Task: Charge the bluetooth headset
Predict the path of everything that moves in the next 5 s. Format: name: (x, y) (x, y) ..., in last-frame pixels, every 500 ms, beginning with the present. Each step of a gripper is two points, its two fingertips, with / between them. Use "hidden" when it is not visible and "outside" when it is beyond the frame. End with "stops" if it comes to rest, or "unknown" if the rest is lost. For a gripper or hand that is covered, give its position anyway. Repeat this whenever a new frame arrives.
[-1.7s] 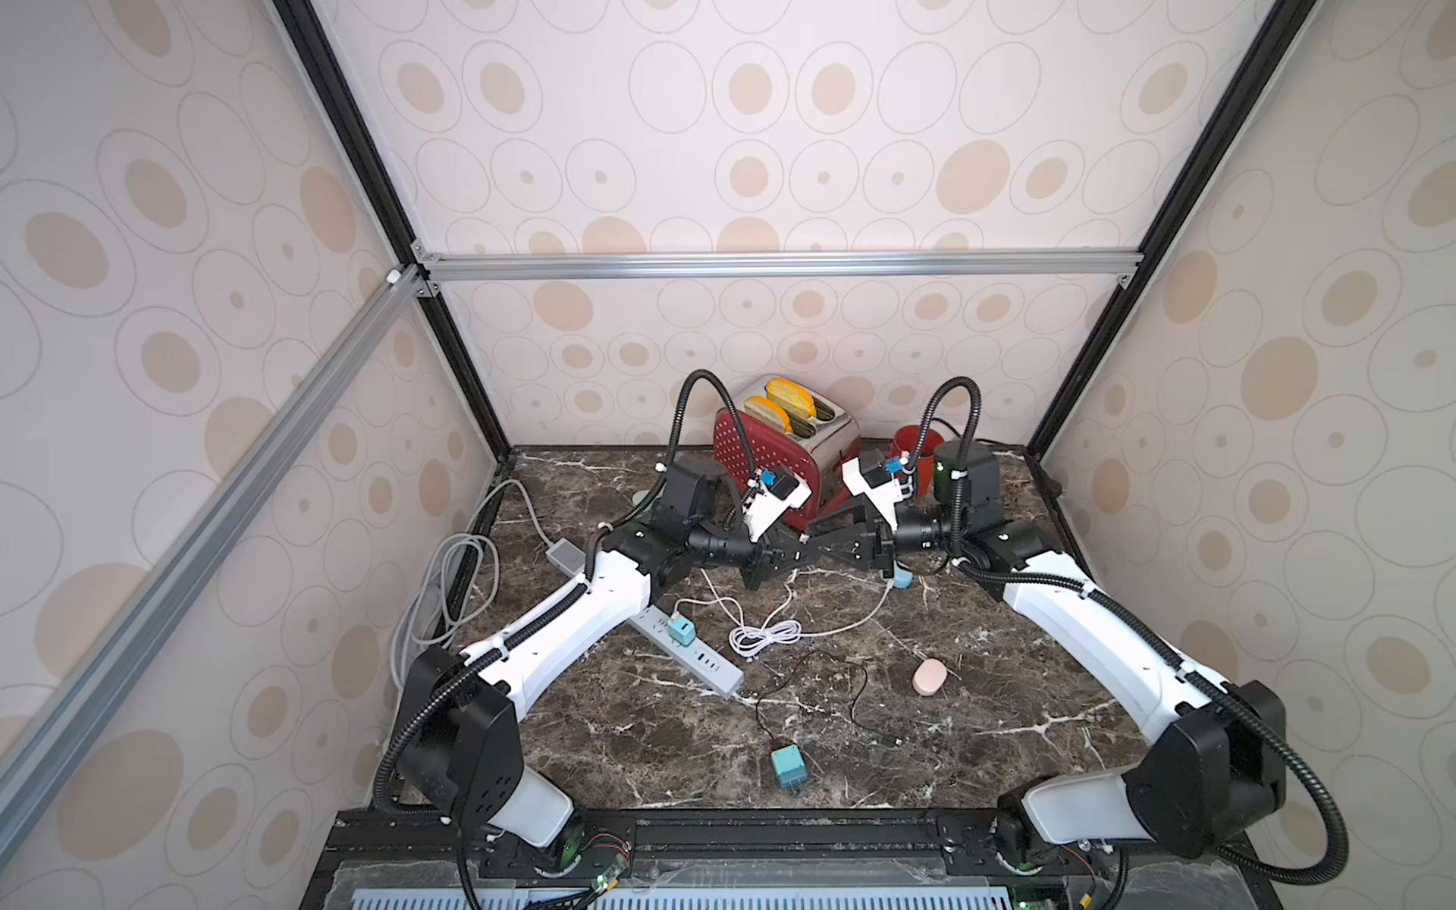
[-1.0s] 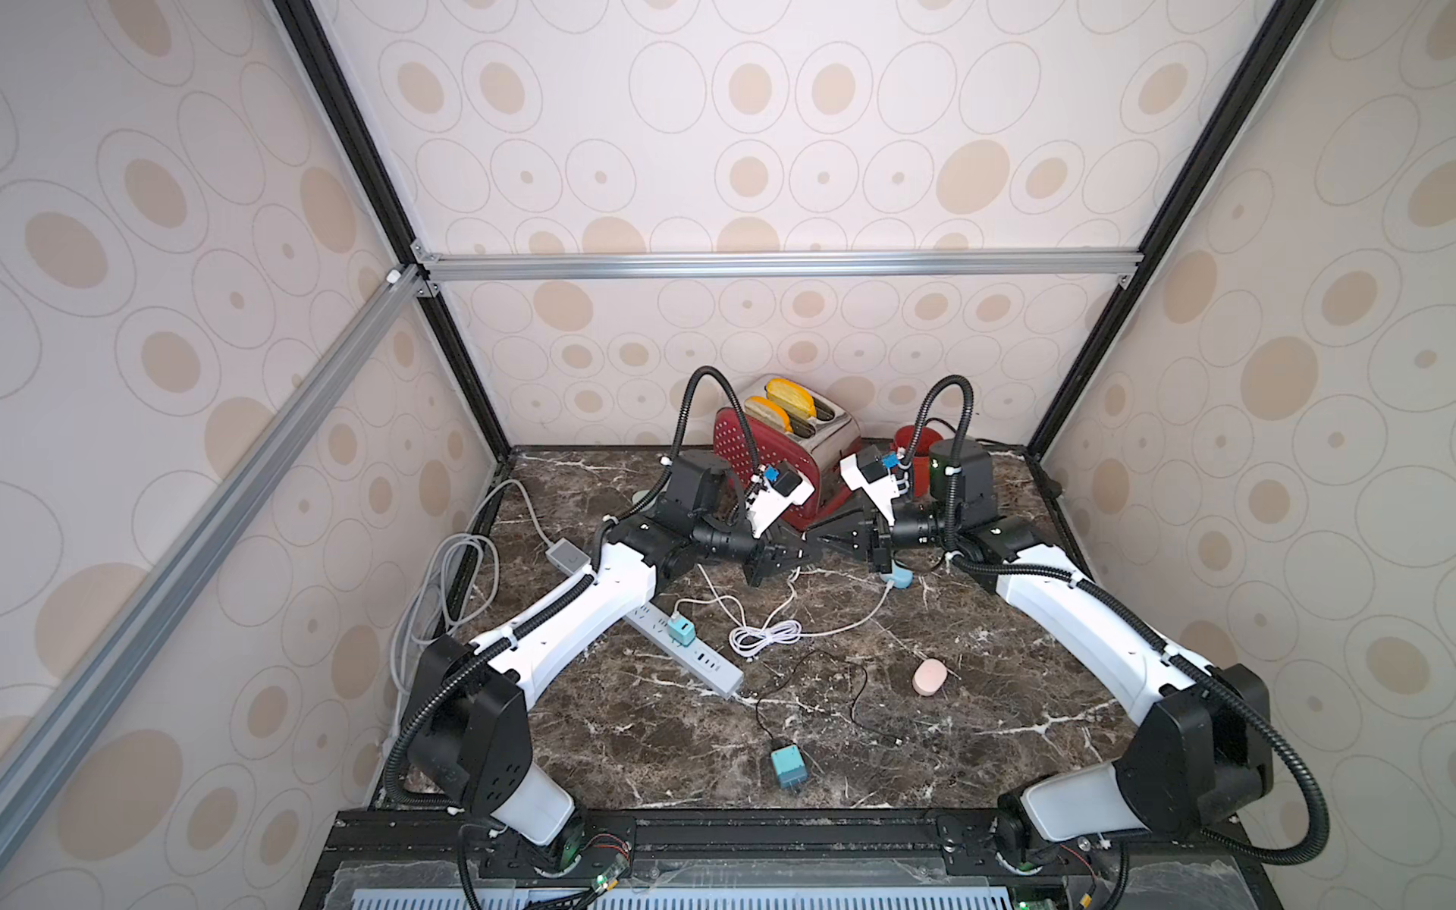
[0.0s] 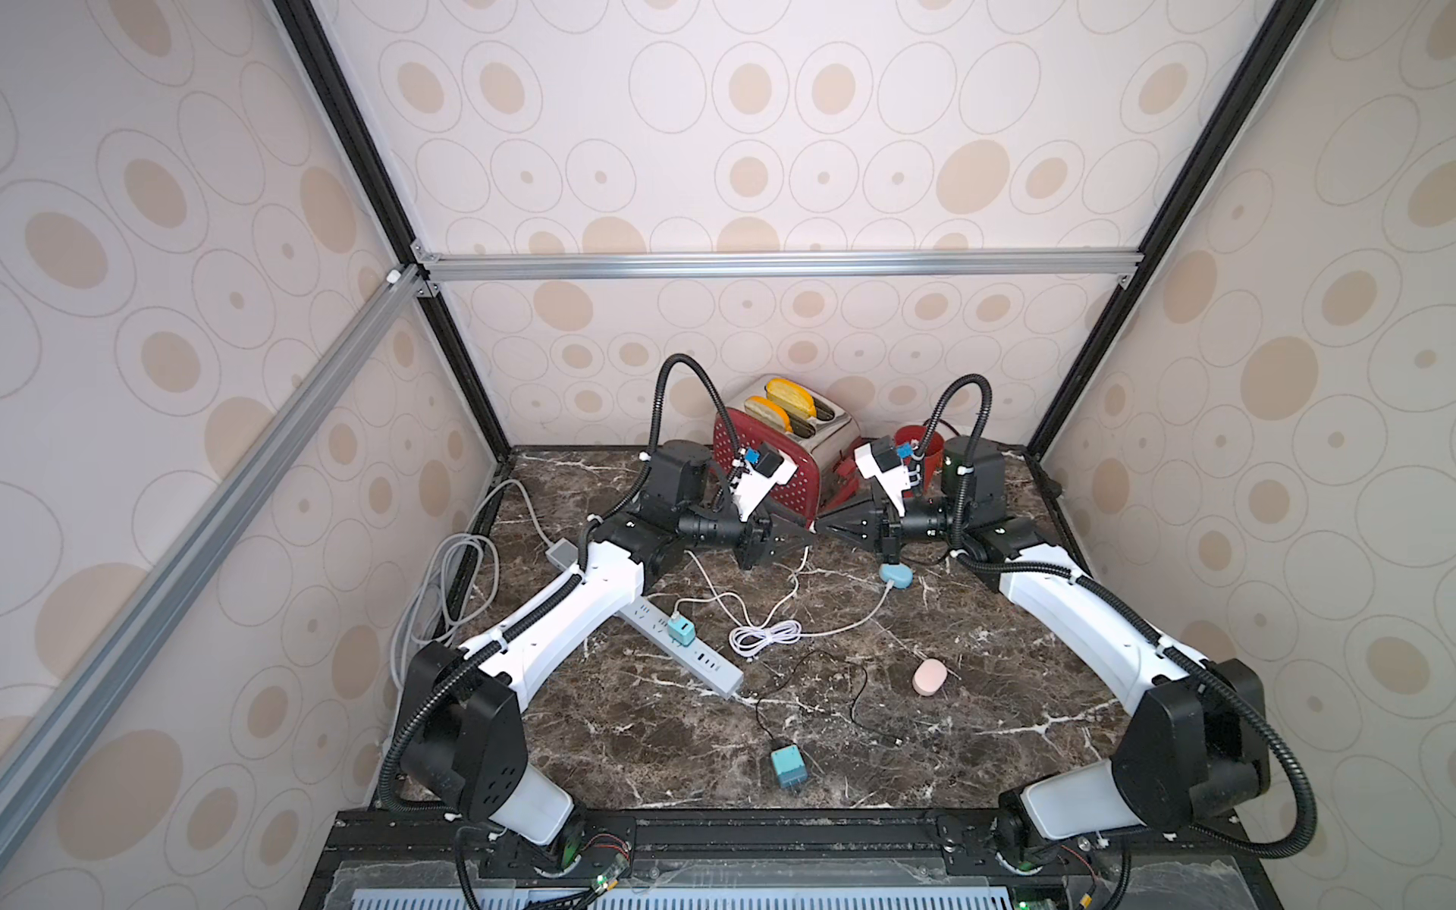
pink earbud case: (928, 676) (928, 676) (928, 676) (928, 676) (928, 676) (928, 676) (921, 655) (908, 619) (887, 586) (860, 555) (839, 532)
robot's left gripper: (804, 522)/(813, 537) (808, 525)/(814, 536) (811, 529)/(811, 530) (779, 534)/(780, 536) (779, 552)/(781, 554) (780, 559)/(781, 560) (777, 559)/(778, 561) (777, 560)/(778, 562) (790, 573)/(791, 574) (798, 566)/(799, 568) (804, 561)/(805, 562)
robot's right gripper: (815, 527)/(815, 526) (815, 527)/(815, 525) (816, 529)/(817, 516) (887, 559)/(916, 560) (935, 656)/(972, 677) (914, 658)/(945, 685) (917, 661)/(940, 682) (909, 641)/(927, 655) (887, 556)/(901, 558) (860, 537)/(872, 526) (836, 538)/(849, 520)

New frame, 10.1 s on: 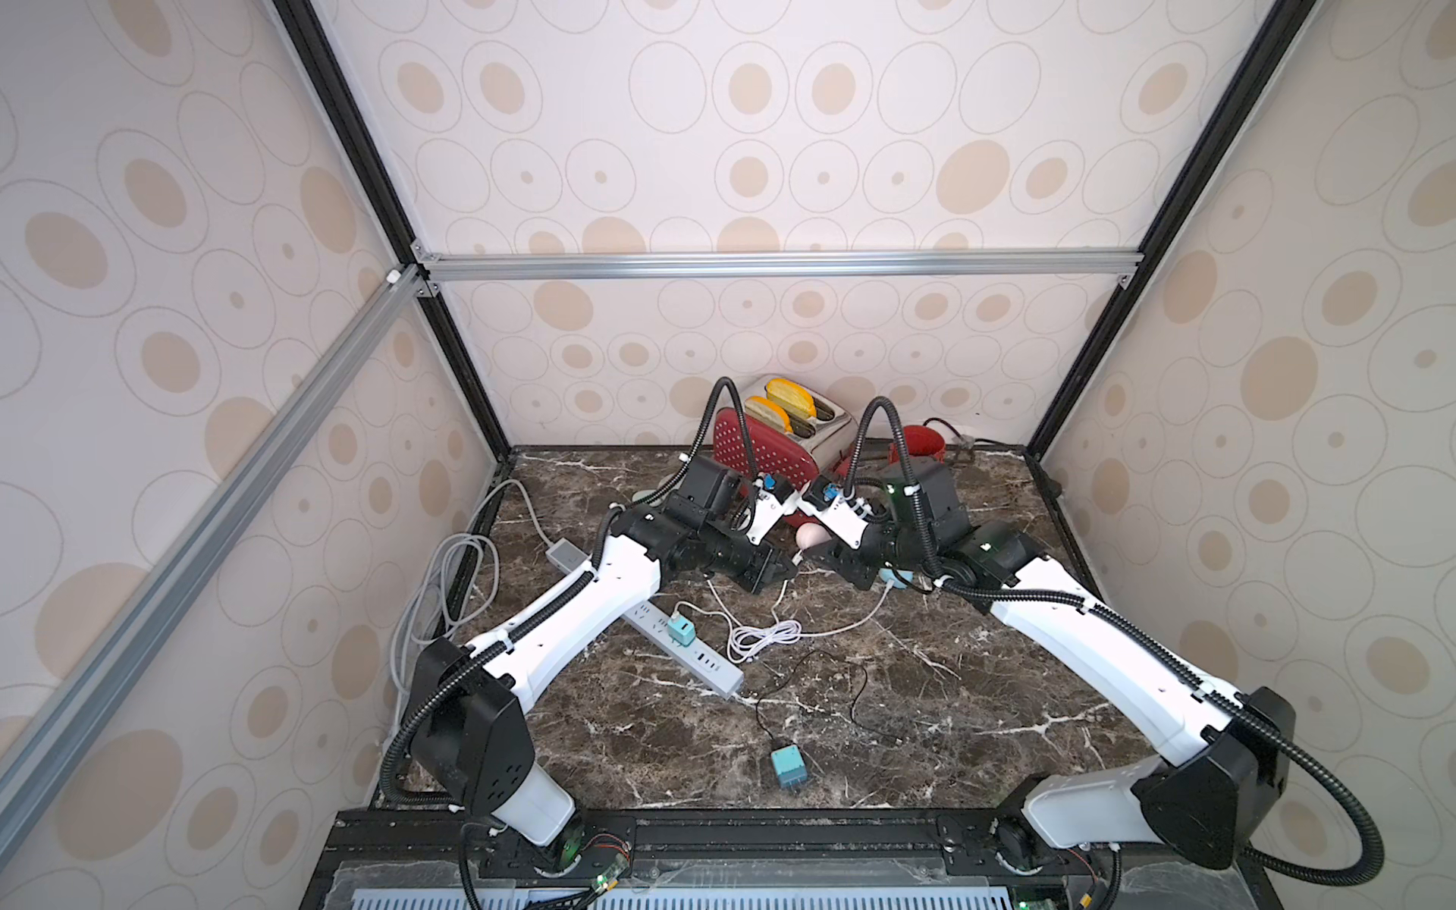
robot's left gripper: (794, 571)/(795, 572) (791, 577)/(792, 577) (790, 577)/(791, 578) (790, 574)/(791, 575) (784, 581)/(785, 582) (780, 578)/(781, 578) (779, 577)/(780, 578) (750, 502)/(783, 514) (686, 506)/(723, 514) (649, 515)/(687, 518) (641, 525)/(680, 529)
robot's right gripper: (802, 549)/(814, 528) (798, 556)/(809, 534) (794, 557)/(805, 535) (792, 557)/(804, 535) (785, 565)/(795, 542) (782, 564)/(792, 542) (781, 565)/(792, 543) (800, 560)/(814, 545) (826, 528)/(842, 522) (829, 545)/(846, 542) (846, 535)/(875, 529)

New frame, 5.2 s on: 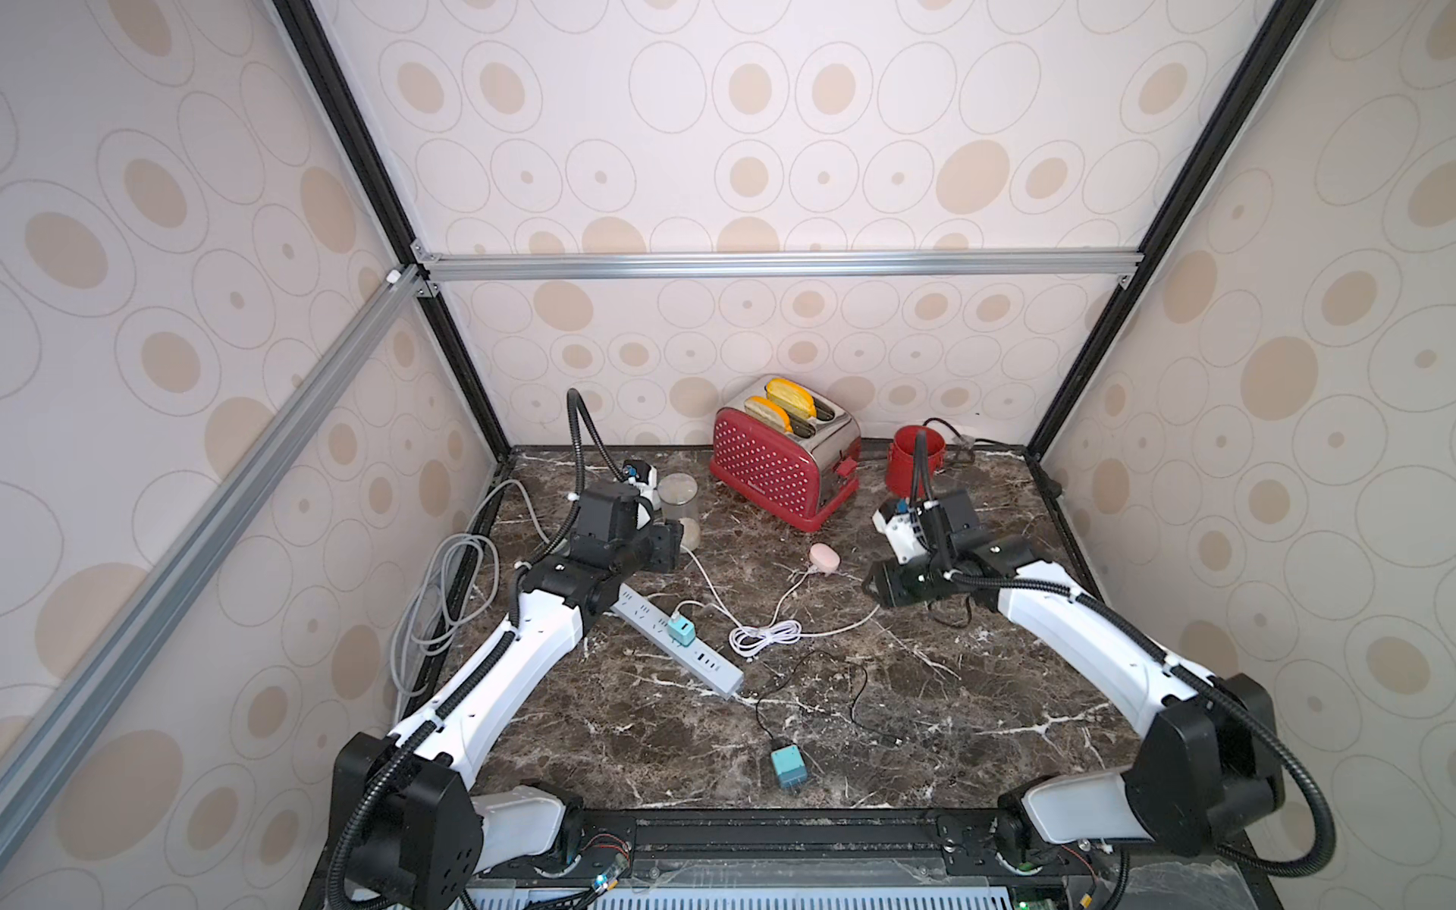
mint green earbud case: (646, 500) (646, 500) (646, 500) (646, 500) (646, 500) (647, 500) (649, 500) (651, 500) (646, 485) (637, 437) (695, 474)
robot's left gripper: (638, 525)/(677, 528) (637, 540)/(676, 543) (636, 544)/(675, 549) (592, 508)/(631, 509) (605, 477)/(626, 499) (635, 483)/(641, 513) (644, 480)/(648, 508) (647, 493)/(648, 509) (642, 490)/(646, 505) (618, 428)/(631, 445) (692, 489)/(709, 505)
robot's right gripper: (862, 586)/(884, 581) (871, 722)/(884, 720) (865, 746)/(876, 750) (877, 702)/(891, 708) (863, 695)/(884, 701) (858, 695)/(880, 703) (850, 685)/(870, 693) (851, 678)/(871, 686) (854, 666)/(875, 672) (846, 576)/(869, 579) (803, 487)/(821, 491)

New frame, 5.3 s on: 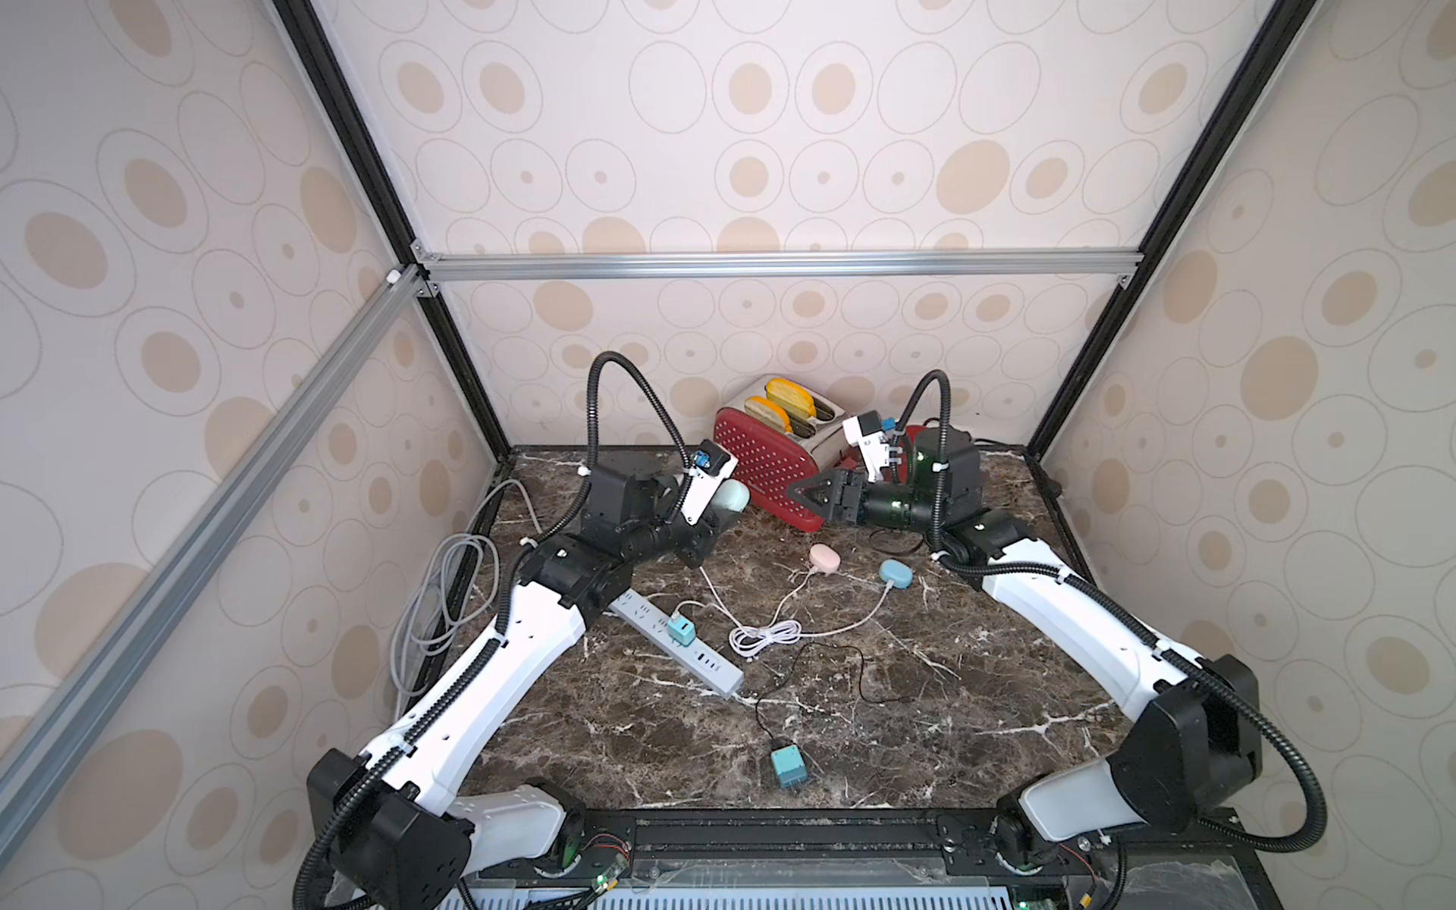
mint green earbud case: (730, 496) (749, 498) (755, 496) (769, 477) (782, 459) (787, 444) (790, 436) (794, 430) (796, 435) (795, 439) (799, 447)
robot's left gripper: (717, 497)/(734, 513) (735, 499)/(752, 515) (741, 498)/(759, 514) (737, 484)/(771, 512) (726, 468)/(760, 466) (757, 449)/(770, 435) (774, 445)/(781, 434) (782, 438)/(786, 431) (780, 440)/(784, 433) stops
robot's right gripper: (785, 491)/(800, 494) (761, 488)/(774, 493) (748, 498)/(758, 502) (757, 490)/(762, 493) (785, 462)/(787, 465) (789, 447)/(790, 450) (791, 441)/(790, 445) (789, 438)/(788, 442) (806, 451)/(807, 460) (825, 467)/(827, 474) (821, 451)/(821, 456)

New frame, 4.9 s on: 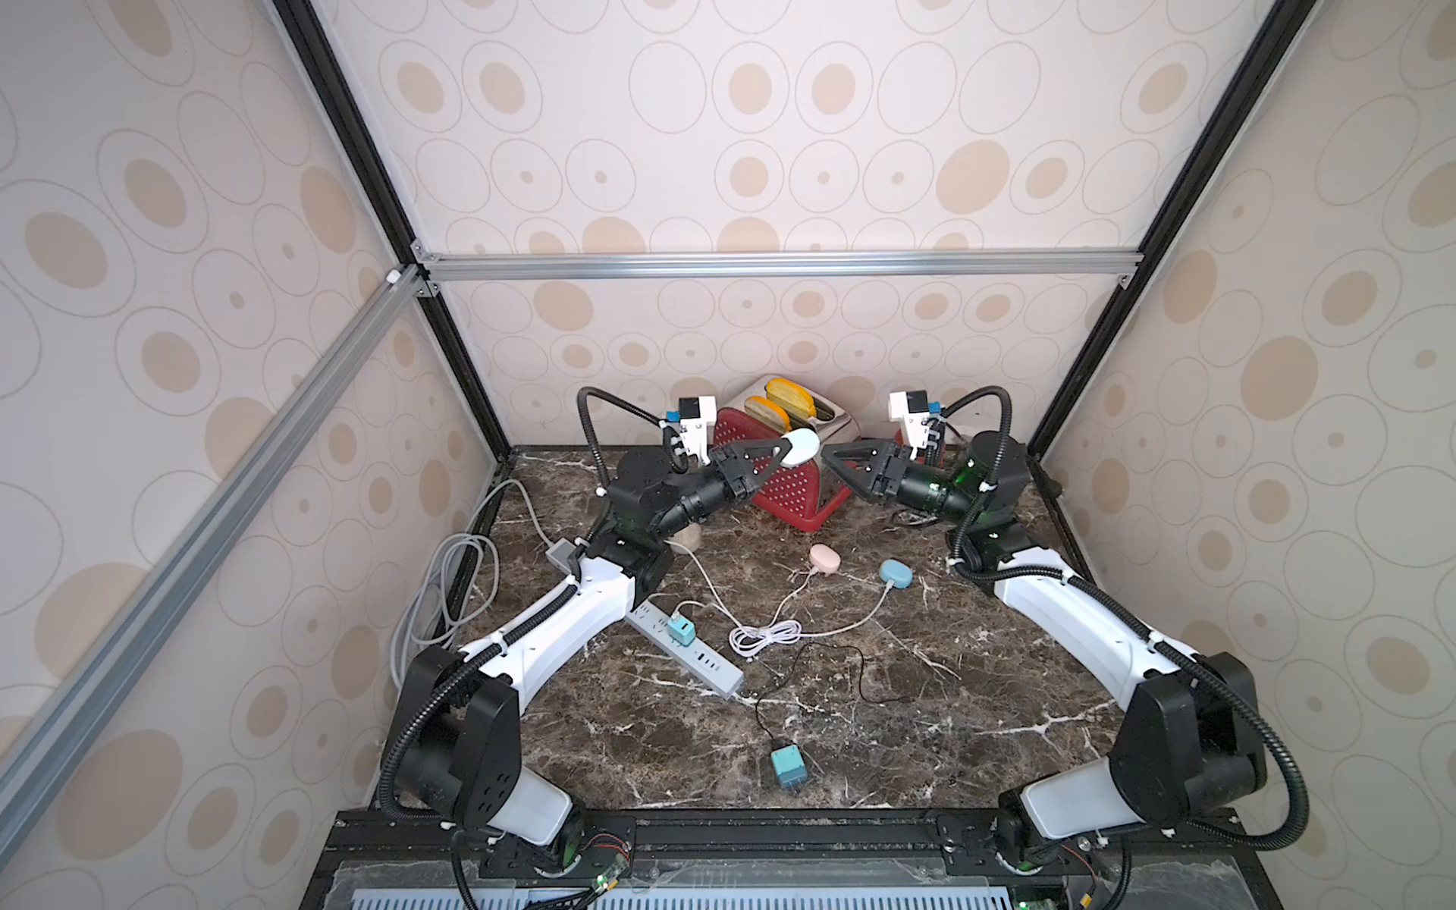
mint green earbud case: (798, 446) (801, 450) (797, 446) (793, 446) (789, 456) (778, 490) (771, 503) stops
robot's left gripper: (781, 449)/(786, 443) (786, 454)/(790, 448) (787, 452)/(791, 445) (792, 455)/(795, 448) (781, 461)/(787, 457) (771, 498)/(780, 497) (765, 510)/(775, 510) stops
robot's right gripper: (821, 456)/(822, 461) (810, 450)/(810, 455) (809, 445)/(809, 448) (807, 445)/(807, 448) (844, 484)/(854, 491) (893, 662)/(910, 671) (891, 694)/(905, 709) (896, 685)/(907, 700) (895, 691)/(904, 703) (894, 678)/(896, 681) (886, 637)/(890, 638)

